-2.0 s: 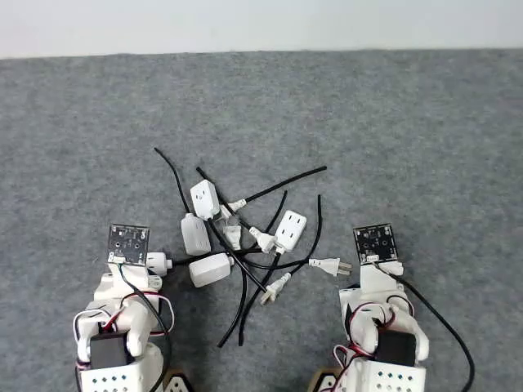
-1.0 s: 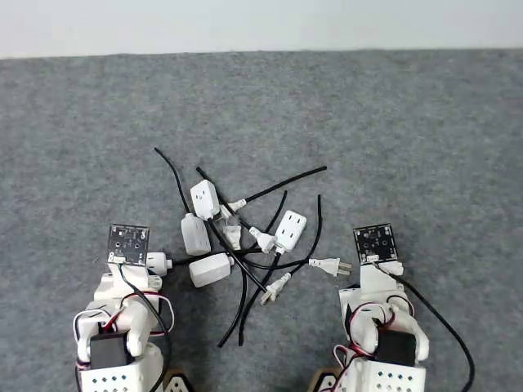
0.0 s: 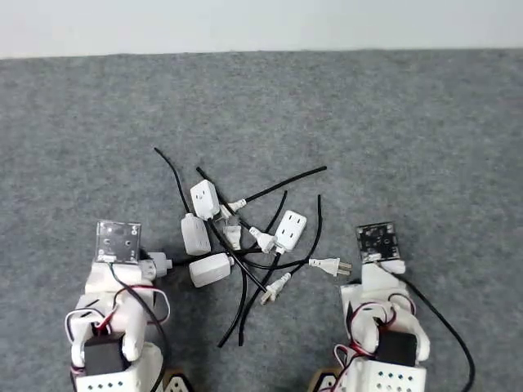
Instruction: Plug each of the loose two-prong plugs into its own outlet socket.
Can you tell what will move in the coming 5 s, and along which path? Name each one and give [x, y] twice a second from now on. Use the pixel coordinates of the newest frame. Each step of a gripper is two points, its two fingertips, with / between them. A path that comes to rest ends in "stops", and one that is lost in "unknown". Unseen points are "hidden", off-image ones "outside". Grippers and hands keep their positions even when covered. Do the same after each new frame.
white outlet socket with curved black cord: [188, 214] [188, 214] [188, 214] [188, 213] [190, 210] [190, 210] [190, 209] [190, 208] [190, 208] [188, 205] [187, 203]
left gripper: [127, 249]/[141, 248] [114, 225]/[150, 223] [210, 251]/[199, 235] [216, 275]/[208, 253] [209, 270]/[194, 242] [205, 275]/[198, 246] [204, 276]/[199, 248] [203, 276]/[200, 250] [202, 275]/[198, 250] [197, 267]/[185, 236] [188, 253]/[168, 216]
right gripper: [374, 256]/[366, 257] [393, 249]/[374, 249] [397, 254]/[372, 259] [403, 256]/[378, 255] stops

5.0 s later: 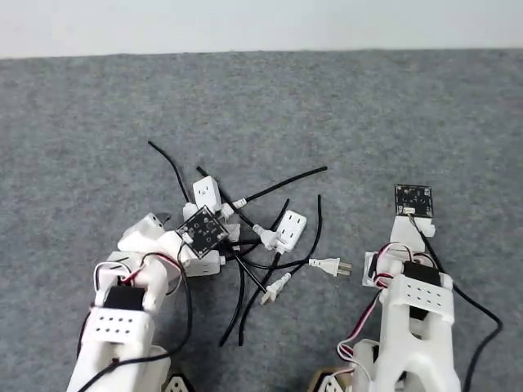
white outlet socket with curved black cord: [187, 203] [187, 203] [187, 203] [186, 196] [186, 194] [186, 190] [185, 185] [182, 178] [179, 170] [177, 166] [177, 166]
white outlet socket with black cord: [217, 219] [217, 219] [217, 219] [219, 216] [220, 216] [220, 215] [220, 213] [221, 208] [222, 203] stops
white outlet socket with black cord: [223, 252] [223, 252] [223, 252] [227, 240] [227, 237] [226, 234] [226, 230] [228, 227] [231, 224] stops
white outlet socket with black cord: [171, 256] [171, 256] [171, 256] [172, 256] [172, 256] [174, 255] [176, 254] [178, 251] [180, 247] stops
white two-prong plug with black cord: [245, 215] [245, 215] [245, 215] [248, 213] [248, 212] [248, 212] [248, 212] [249, 210] [249, 207] stops
white two-prong plug with black cord: [236, 270] [236, 270] [236, 270] [238, 259] [238, 257] [238, 257] [238, 256] [242, 249] [245, 242] [248, 238] [248, 238]
white two-prong plug with black cord: [262, 194] [262, 194] [262, 194] [264, 187] [264, 185] [264, 185] [265, 185] [264, 181] [263, 176] stops
left gripper: [188, 253]/[168, 216] [197, 290]/[190, 256] [206, 276]/[202, 257] [206, 256]/[204, 235] [206, 249]/[204, 230] [202, 238]/[200, 236] [196, 226]/[196, 244] [201, 222]/[198, 251] [207, 219]/[201, 259] stops
right gripper: [400, 256]/[377, 256] [400, 256]/[377, 256] [399, 256]/[376, 257] [399, 256]/[376, 257] [397, 256]/[375, 258] [395, 256]/[373, 259] [393, 256]/[371, 261] stops

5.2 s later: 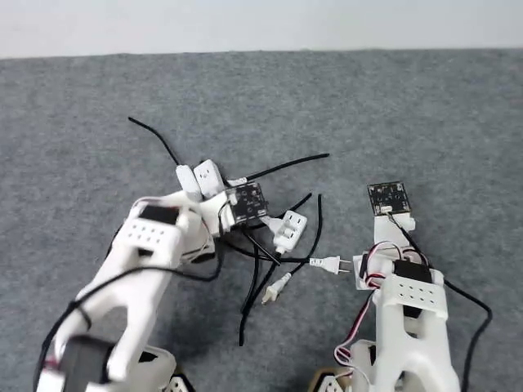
white outlet socket with black cord: [223, 200] [223, 200] [223, 200] [223, 200] [223, 199] [220, 190] [214, 169] [218, 173] stops
white outlet socket with black cord: [232, 222] [232, 222] [232, 222] [232, 222] [231, 222] [224, 220] [209, 226] [213, 248] [214, 253] [216, 256] [219, 258]
white two-prong plug with black cord: [249, 205] [249, 205] [249, 205] [249, 205] [249, 205] [253, 200] [266, 185] stops
white two-prong plug with black cord: [248, 238] [248, 238] [248, 238] [248, 238] [248, 236] [246, 225] [238, 202] [248, 224] stops
white two-prong plug with black cord: [263, 173] [263, 173] [263, 173] [263, 173] [264, 173] [260, 167] stops
left gripper: [208, 222]/[197, 260] [209, 218]/[201, 246] [210, 217]/[201, 246] [210, 216]/[202, 246] [207, 216]/[204, 242] [202, 219]/[213, 245] [193, 233]/[213, 242] [199, 267]/[229, 277] [201, 271]/[257, 304] [186, 267]/[245, 300] [161, 256]/[204, 277]
right gripper: [389, 256]/[367, 262] [388, 256]/[366, 262] [387, 256]/[365, 262] [387, 256]/[364, 262] [387, 256]/[364, 262] [387, 256]/[364, 262] [387, 256]/[364, 262] [387, 256]/[364, 262] [387, 256]/[364, 262] [372, 257]/[354, 263] [348, 257]/[336, 265]

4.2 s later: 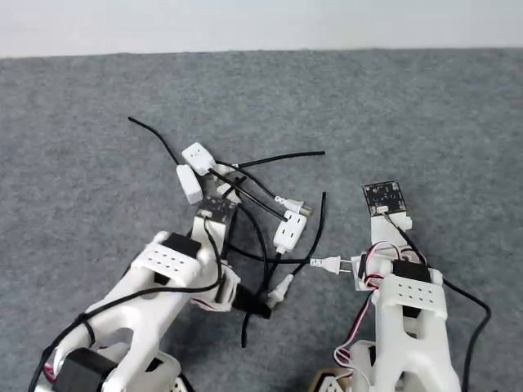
white outlet socket with black cord: [218, 173] [218, 173] [218, 173] [218, 173] [219, 169] [220, 166] stops
white outlet socket with black cord: [214, 255] [217, 257] [220, 259] stops
white two-prong plug with black cord: [297, 260] [297, 260] [297, 260] [297, 260] [338, 252] [379, 243] [411, 238] [409, 241] [408, 243] stops
left gripper: [202, 273]/[269, 314] [176, 262]/[228, 291] [151, 252]/[188, 267] [125, 242]/[147, 243] stops
right gripper: [387, 256]/[364, 262] [363, 257]/[347, 264] [339, 258]/[329, 266] [315, 258]/[311, 268] [352, 257]/[346, 264] [389, 256]/[381, 261] [419, 256]/[409, 259] [417, 259]/[408, 262] stops

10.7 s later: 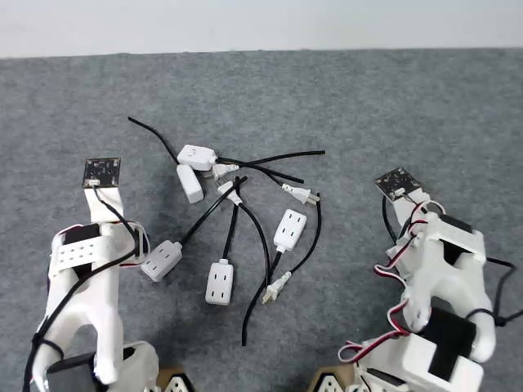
white outlet socket with black cord: [180, 242] [181, 243] [181, 243] [181, 245] [187, 250] [191, 252] stops
white two-prong plug with black cord: [401, 247] [391, 249] [339, 209] [246, 205] [201, 216] [206, 216] [227, 229] [229, 244] [228, 247] [230, 249] hidden
left gripper: [127, 241]/[147, 243] [133, 247]/[151, 249] [133, 253]/[150, 256] [138, 262]/[153, 268] [151, 269]/[165, 277] [156, 265]/[169, 271] [147, 247]/[161, 250] [145, 243]/[159, 246] stops
right gripper: [411, 259]/[402, 265] [404, 258]/[395, 265] [355, 218]/[345, 225] [271, 217]/[262, 226] [231, 232]/[223, 241] [230, 233]/[222, 242] [240, 241]/[230, 247] [240, 253]/[231, 260] [238, 256]/[229, 264] [240, 258]/[231, 265] [242, 276]/[233, 283]

